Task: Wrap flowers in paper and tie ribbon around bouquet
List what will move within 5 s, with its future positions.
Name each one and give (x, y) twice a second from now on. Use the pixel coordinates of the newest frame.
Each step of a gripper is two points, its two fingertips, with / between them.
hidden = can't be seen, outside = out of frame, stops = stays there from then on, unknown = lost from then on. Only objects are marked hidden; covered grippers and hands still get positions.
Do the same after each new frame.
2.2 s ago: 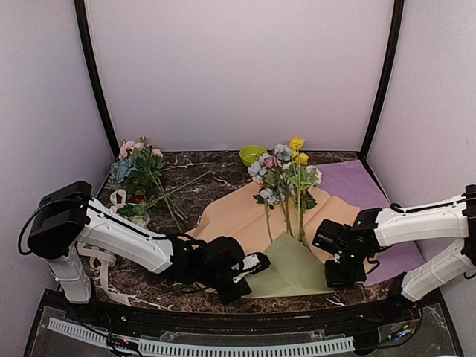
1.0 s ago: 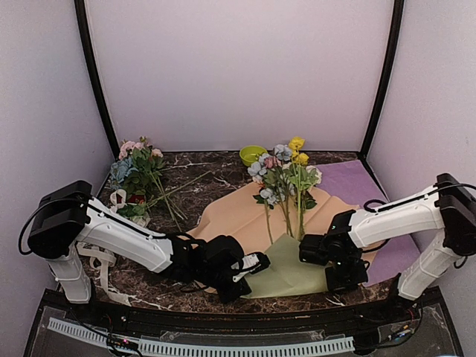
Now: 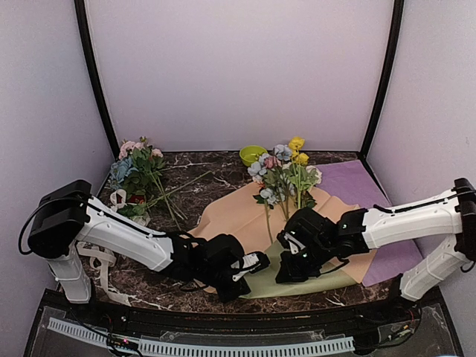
robot's left gripper: (247, 289)/(248, 291) (236, 292)/(237, 294) (211, 295)/(211, 295) (243, 270)/(243, 271) (258, 290)/(258, 291) (262, 294)/(263, 294) (258, 296)/(259, 297) (259, 296)/(259, 296) (260, 291)/(260, 293) (300, 281)/(301, 284) (297, 287)/(297, 290)
robot's right gripper: (277, 281)/(278, 281) (280, 292)/(280, 292) (280, 292)/(281, 292) (280, 292)/(280, 292) (277, 292)/(278, 292) (276, 292)/(276, 292) (298, 295)/(298, 295) (332, 282)/(333, 282) (332, 283)/(334, 283) (331, 284)/(335, 284) (319, 274)/(349, 275)

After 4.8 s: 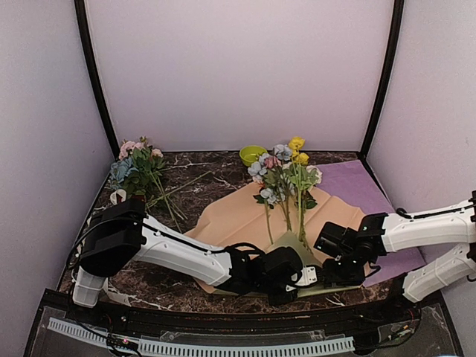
robot's left gripper: (297, 286)/(297, 289) (297, 287)/(297, 290) (296, 287)/(297, 290) (296, 287)/(297, 290) (296, 287)/(297, 290) (297, 285)/(297, 289) (310, 284)/(310, 289) (309, 291)/(309, 295) stops
robot's right gripper: (324, 283)/(343, 282) (326, 267)/(348, 275) (334, 245)/(350, 260) (323, 276)/(323, 276) (329, 286)/(329, 286) (333, 292)/(333, 292) (332, 287)/(332, 287) (339, 284)/(340, 285) (353, 286)/(355, 287) (349, 273)/(350, 273) (328, 276)/(328, 276)

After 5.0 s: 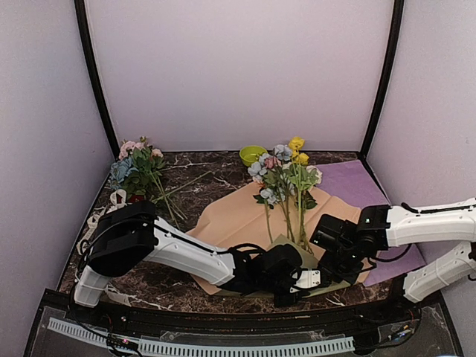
robot's left gripper: (307, 290)/(307, 295) (307, 290)/(307, 295) (306, 289)/(307, 293) (306, 289)/(306, 293) (306, 289)/(306, 293) (304, 284)/(305, 291) (297, 267)/(300, 277) (297, 268)/(301, 277) (297, 268)/(301, 277) (298, 265)/(302, 276) (309, 263)/(314, 278)
robot's right gripper: (328, 277)/(329, 277) (339, 284)/(344, 286) (337, 280)/(352, 295) (340, 285)/(348, 295) (339, 282)/(343, 287) (343, 284)/(344, 284) (342, 275)/(343, 275) (333, 264)/(333, 264) (329, 274)/(341, 285) (328, 280)/(334, 286) (335, 282)/(336, 283)

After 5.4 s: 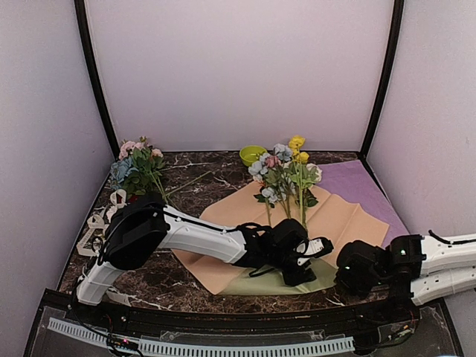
robot's left gripper: (309, 266)/(314, 280) (309, 266)/(315, 280) (311, 268)/(316, 281) (307, 266)/(312, 279) (252, 280)/(258, 292) (201, 273)/(214, 285) (171, 262)/(188, 259) (190, 269)/(202, 258) (192, 257)/(195, 254) (203, 253)/(207, 251) (204, 255)/(204, 255)
robot's right gripper: (335, 279)/(339, 283) (330, 267)/(333, 270) (331, 277)/(331, 277) (320, 281)/(320, 282) (321, 283)/(322, 283) (321, 283)/(322, 284) (321, 284)/(322, 284) (321, 284)/(322, 284) (321, 283)/(324, 283) (312, 278)/(315, 278) (262, 288)/(263, 288)

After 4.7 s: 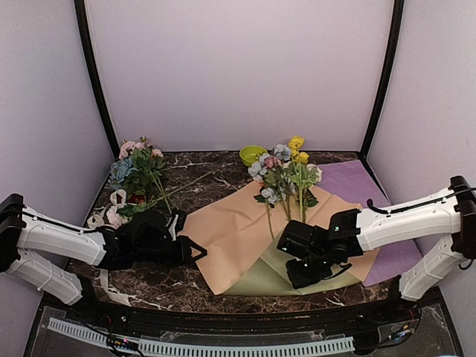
peach and green wrapping paper: (277, 239) (281, 239) (284, 238) (287, 238) (290, 238) (300, 238) (303, 238) (307, 239) (311, 240) stops
robot's left gripper: (204, 254)/(207, 253) (205, 254)/(205, 254) (221, 246)/(221, 246) (222, 240)/(222, 240) (226, 239)/(227, 239) (275, 234)/(275, 234) (278, 234)/(278, 234) (294, 231)/(294, 231) (302, 240)/(302, 240) (309, 234)/(309, 234) (316, 244)/(316, 244)
robot's right gripper: (295, 282)/(296, 281) (262, 289)/(263, 289) (265, 292)/(266, 292) (270, 280)/(270, 280) (267, 282)/(267, 283) (266, 283)/(267, 283) (279, 278)/(280, 278) (284, 279)/(285, 280) (294, 272)/(296, 273) (308, 276)/(309, 277) (305, 277)/(306, 277)

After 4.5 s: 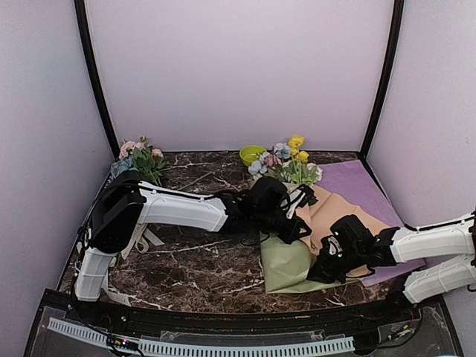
peach and green wrapping paper: (313, 239) (313, 238) (313, 237) (313, 237) (314, 237) (315, 237) (316, 237) (315, 237) (311, 241) (302, 244) (302, 244)
bunch of yellow, blue and pink flowers: (289, 184) (290, 183) (290, 183) (290, 183) (290, 183) (290, 183) (290, 183) (290, 184) (282, 187) (269, 191) (270, 191)
robot's left gripper: (310, 233)/(310, 233) (316, 245)/(316, 246) (314, 247)/(315, 247) (314, 246)/(314, 247) (314, 244)/(314, 244) (311, 233)/(320, 242) (288, 222)/(293, 227) (279, 242)/(285, 250) (268, 260)/(274, 268) (272, 241)/(276, 247) (252, 221)/(258, 226)
robot's right gripper: (306, 276)/(308, 277) (306, 277)/(307, 277) (319, 269)/(326, 273) (312, 263)/(323, 266) (312, 266)/(314, 266) (317, 273)/(318, 273) (319, 273)/(319, 273) (319, 273)/(320, 273) (320, 277)/(321, 277) stops

